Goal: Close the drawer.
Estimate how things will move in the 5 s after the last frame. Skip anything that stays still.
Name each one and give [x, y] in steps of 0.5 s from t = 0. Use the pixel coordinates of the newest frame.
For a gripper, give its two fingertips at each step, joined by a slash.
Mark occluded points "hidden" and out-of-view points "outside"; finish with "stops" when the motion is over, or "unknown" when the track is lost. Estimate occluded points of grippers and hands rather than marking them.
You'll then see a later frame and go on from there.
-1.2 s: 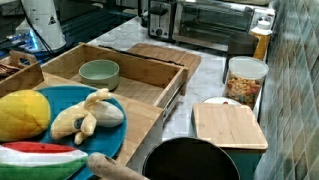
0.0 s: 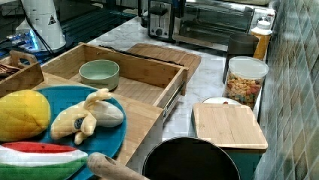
wooden drawer with black handle: [117, 81] [117, 81] [117, 81] [117, 81] [117, 81] [117, 81] [117, 81] [109, 87] [96, 97] [78, 113] [74, 116]
light green bowl: [99, 75] [99, 75] [99, 75] [99, 75] [99, 75] [99, 75] [99, 75] [91, 81] [86, 85] hidden hidden
black robot gripper: outside [168, 25]/[170, 24] [165, 33]/[167, 32] [160, 43]/[163, 42] [157, 51]/[160, 50] [155, 57]/[158, 55] [151, 61]/[153, 59] [141, 66]/[144, 64] [129, 75]/[132, 74] [112, 91]/[115, 89] [109, 94]/[112, 92]

